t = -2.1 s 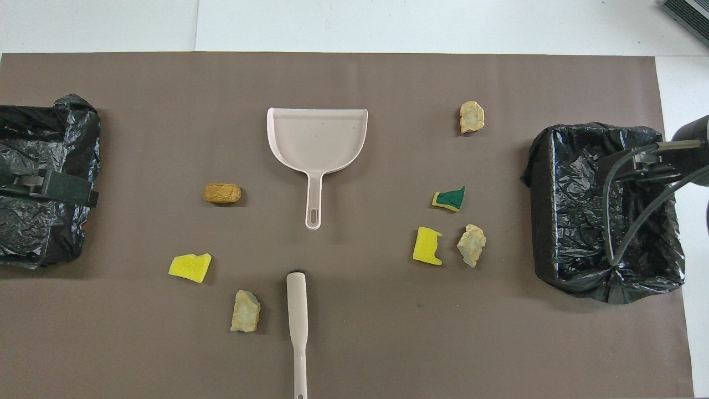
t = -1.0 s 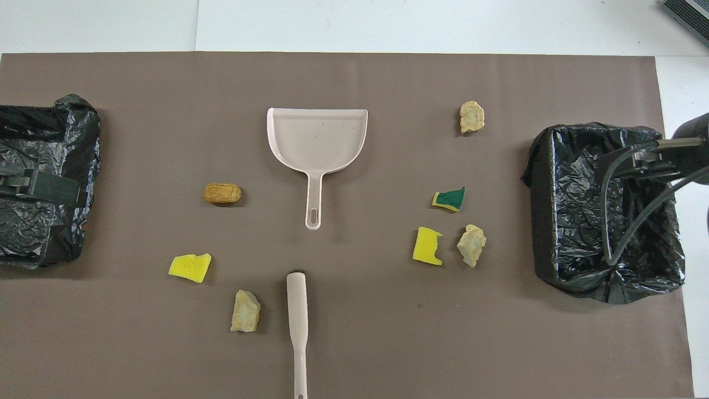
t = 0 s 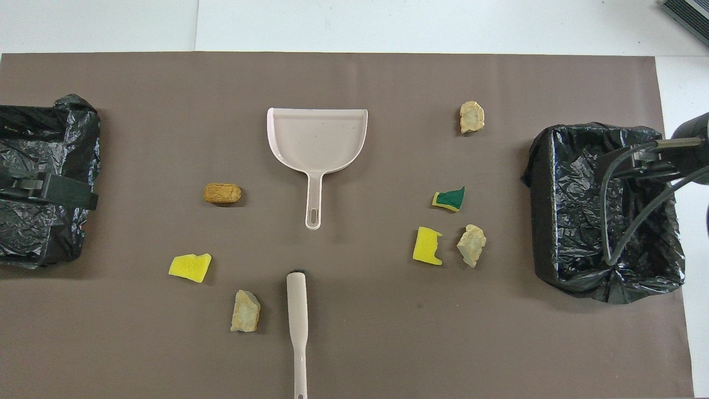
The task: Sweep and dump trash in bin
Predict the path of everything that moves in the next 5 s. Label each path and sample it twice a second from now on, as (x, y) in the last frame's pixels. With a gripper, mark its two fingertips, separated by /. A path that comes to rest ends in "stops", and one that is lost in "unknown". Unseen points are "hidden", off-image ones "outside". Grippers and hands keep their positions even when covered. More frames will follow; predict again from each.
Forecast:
beige hand brush: (298, 334) (298, 334) (298, 334) (298, 334) (298, 334) (298, 334) (298, 333) (303, 326) (270, 329) (255, 334) (233, 318)
large tan chunk: (246, 311) hidden hidden hidden (246, 311) (246, 311) (246, 311) (246, 311) (246, 311) (246, 311) (229, 293)
robot's left gripper: (102, 204)/(39, 197) (158, 247)/(95, 241) (253, 329)/(195, 325) (307, 366)/(257, 363) (314, 373)/(270, 369) (318, 371)/(276, 368) (307, 370)/(290, 367) (302, 361)/(289, 358) (258, 370)/(246, 364) (240, 369)/(230, 361) (217, 365)/(208, 358)
robot's right gripper: (660, 175)/(598, 176) (660, 175)/(598, 176) (660, 175)/(598, 176) (660, 175)/(598, 176) (660, 175)/(598, 176) (660, 175)/(598, 176) (660, 175)/(598, 176) (657, 175)/(596, 176) (643, 174)/(584, 176) (605, 165)/(549, 170) (519, 166)/(469, 167)

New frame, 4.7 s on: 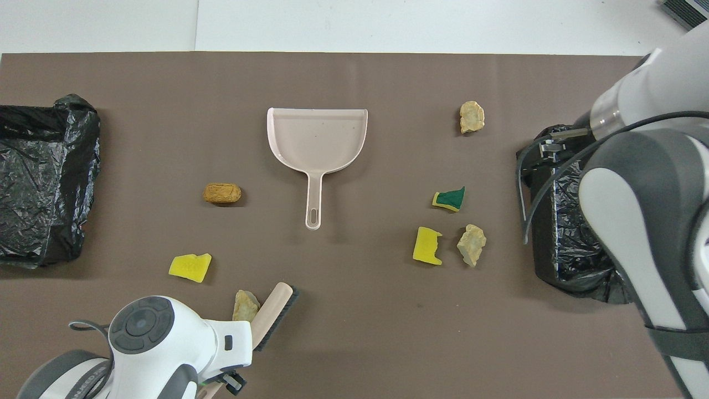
beige dustpan: (317, 151) (317, 151) (317, 151) (317, 151) (317, 151) (317, 151) (317, 151) (317, 150) (340, 136) (360, 127) (355, 149)
beige hand brush: (250, 337) (217, 302) (195, 238) (159, 217) (129, 239) (113, 259) (104, 255) (105, 267) (131, 278) (155, 287) (162, 277)
yellow and green sponge piece: (191, 267) (184, 263) (175, 259) (172, 258) (172, 258) (172, 258) (172, 258) (172, 258) (174, 257) (177, 255) (184, 247)
large tan chunk: (246, 311) (214, 277) (202, 251) (201, 244) (201, 244) (201, 244) (201, 244) (201, 244) (201, 244) (201, 243) (208, 238)
robot's left gripper: (232, 375)/(223, 367) (206, 340)/(197, 333) (179, 262)/(170, 255) (153, 247)/(143, 241) (126, 267)/(113, 266) (127, 288)/(113, 291) (122, 283)/(108, 287) (123, 295)/(110, 300) (137, 322)/(124, 329) (177, 307)/(165, 313) (186, 288)/(174, 292)
robot's right gripper: (575, 164)/(521, 168) (469, 173)/(421, 172) (387, 202)/(342, 194) (342, 208)/(299, 204) (337, 197)/(296, 197) (329, 204)/(293, 206) (325, 200)/(300, 201) (325, 198)/(311, 199) (371, 168)/(356, 171) (407, 163)/(395, 173) (423, 171)/(417, 184)

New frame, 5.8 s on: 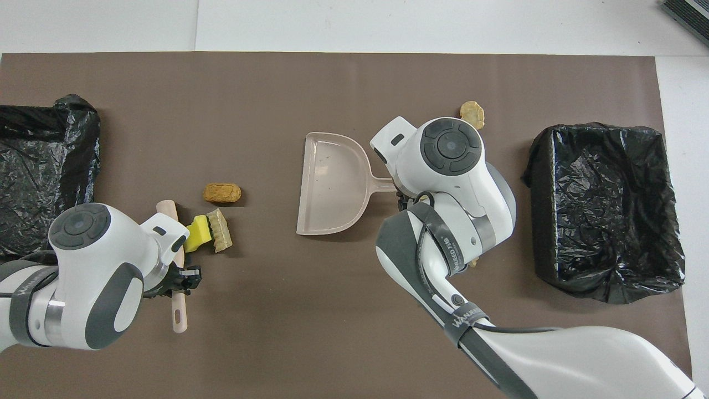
beige dustpan: (346, 184) (342, 202) (338, 208) (339, 208) (341, 207) (357, 197) (392, 175) (467, 155) (575, 158) (661, 183) (697, 208)
beige hand brush: (174, 262) (191, 245) (236, 234) (282, 241) (292, 233) (288, 267) (299, 323) (309, 352) stops
orange-brown nugget: (223, 193) (230, 192) (267, 188) (317, 192) (323, 191) (339, 179) (373, 155) (444, 134) (543, 138) (595, 162) (577, 179)
yellow and green sponge piece: (196, 234) (220, 222) (265, 212) (325, 223) (353, 223) (368, 207) (402, 182) (474, 163) (576, 165) (648, 190) (660, 214)
large tan chunk: (219, 231) (242, 227) (274, 232) (316, 241) (326, 237) (340, 219) (373, 190) (443, 172) (541, 176) (597, 200) (596, 212)
robot's left gripper: (189, 285)/(177, 287) (210, 264)/(198, 266) (248, 263)/(236, 263) (296, 270)/(284, 269) (297, 265)/(285, 265) (281, 301)/(267, 302) (315, 367)/(301, 368) (315, 383)/(303, 384) (313, 393)/(301, 393) (315, 386)/(301, 386) (328, 359)/(293, 360)
robot's right gripper: (401, 179)/(402, 194) (398, 191)/(399, 205) (395, 194)/(396, 208) (398, 194)/(399, 207) (402, 192)/(403, 206) (420, 180)/(422, 194) (458, 158)/(459, 173) (528, 138)/(528, 154) (668, 134)/(670, 151) outside outside

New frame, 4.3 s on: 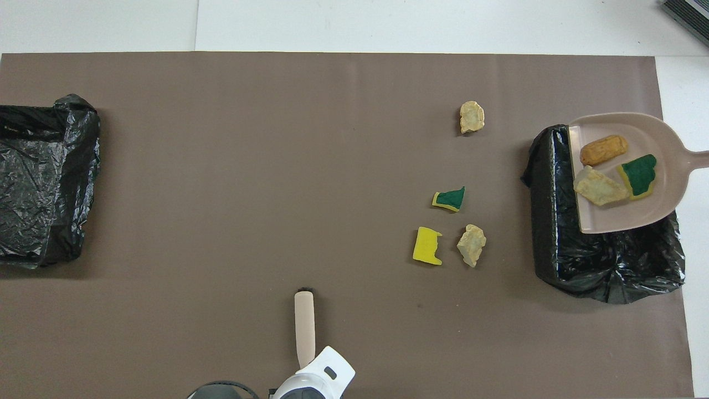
beige dustpan: (641, 170) (686, 201) (708, 216) (699, 209) (610, 183) (517, 159) (419, 148) (337, 165) (310, 170) stops
orange-brown nugget: (604, 150) (583, 177) (571, 181) (571, 181) hidden hidden (571, 181) stops
yellow and green sponge piece: (637, 176) (661, 206) (657, 222) (635, 227) (632, 233) hidden (631, 235) stops
large tan chunk: (599, 187) (595, 215) (598, 205) (599, 205) (599, 205) hidden (599, 205) stops
robot's left gripper: (314, 388)/(302, 389) (318, 373)/(298, 373) (323, 329)/(277, 330) (251, 244)/(195, 240) (137, 207)/(74, 201) (113, 205)/(46, 199) (118, 207)/(49, 201) (108, 206)/(39, 201) stops
robot's right gripper: outside outside outside outside (705, 176)/(705, 195) (592, 178)/(584, 194) (469, 181)/(456, 192) (364, 210)/(349, 216) (319, 223)/(305, 223) (325, 218)/(291, 218) (330, 259)/(284, 257)

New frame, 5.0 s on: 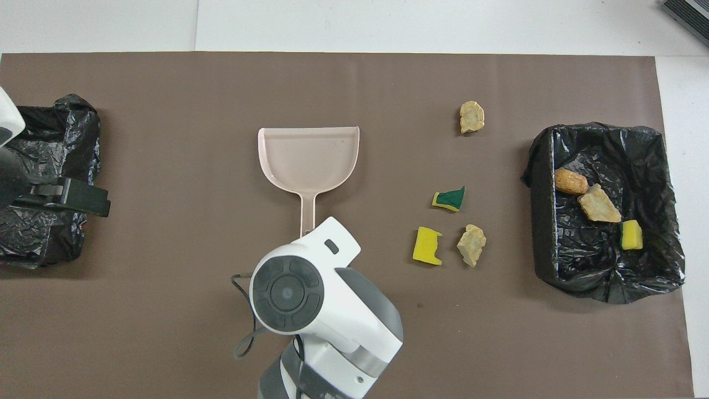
beige dustpan: (309, 170) (309, 170) (309, 170) (309, 170) (309, 170) (312, 171) (299, 183) (285, 207) (292, 230) (302, 242) (303, 242)
beige hand brush: (306, 352) (306, 352) (306, 352) (307, 352) (308, 351) (323, 343) (377, 314) (447, 275) (489, 256) (481, 253) (422, 251)
green and yellow sponge wedge: (449, 199) (449, 199) (449, 199) (449, 199) (449, 199) (449, 199) (449, 199) (449, 199) (449, 199) (436, 198) (392, 193)
notched yellow sponge piece: (428, 246) (428, 246) (428, 246) (428, 246) (428, 246) (428, 246) (428, 246) (428, 246) (428, 246) (415, 246) (370, 245)
pale jagged chunk: (472, 245) (472, 245) (472, 245) (472, 245) (472, 245) (472, 245) (472, 245) (472, 245) (472, 245) (457, 247) (400, 247)
robot's left gripper: (103, 207)/(35, 202) (126, 201)/(59, 194) (276, 206)/(226, 202) (327, 209)/(285, 204) (326, 211)/(288, 207) (314, 211)/(300, 209) (273, 214)/(261, 206) (234, 234)/(228, 220) (242, 253)/(239, 239) (249, 259)/(247, 244) (250, 259)/(248, 244)
robot's right gripper: (331, 266)/(284, 265) (331, 345)/(284, 343) (333, 381)/(290, 380) (328, 380)/(299, 379) (316, 379)/(304, 378) (319, 376)/(307, 375) (378, 346)/(366, 346) (453, 296)/(441, 297) (509, 266)/(498, 269) (500, 274)/(489, 276) (437, 268)/(426, 267)

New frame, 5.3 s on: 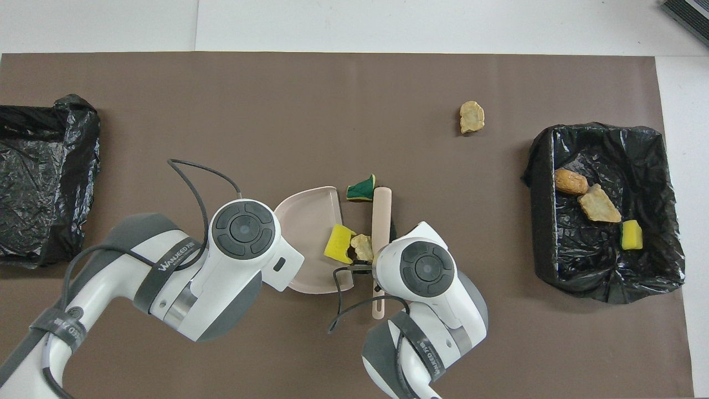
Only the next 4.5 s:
beige hand brush: (381, 249) (399, 234) (417, 219) (453, 191) (496, 152) (487, 141) (457, 151) (465, 137) (476, 103) (460, 103)
green and yellow sponge wedge: (361, 190) (377, 177) (392, 164) (421, 139) (453, 104) (445, 91) (437, 87) (434, 90) (434, 90) (426, 95)
notched yellow sponge piece: (339, 244) (323, 240) (307, 236) (298, 234) stops
pale jagged chunk: (361, 247) (347, 251) (333, 255) (325, 258) stops
small oval tan chunk: (472, 116) (472, 116) (472, 116) (472, 116) (473, 114) (465, 110) (431, 122) (413, 131) stops
robot's right gripper: (386, 268)/(376, 267) (351, 289)/(339, 290) (400, 258)/(388, 261) (480, 201)/(468, 205) (515, 165)/(504, 169) (506, 151)/(496, 155) (461, 171)/(452, 176) (479, 154)/(468, 160) (499, 116)/(489, 122) (471, 118)/(462, 124)

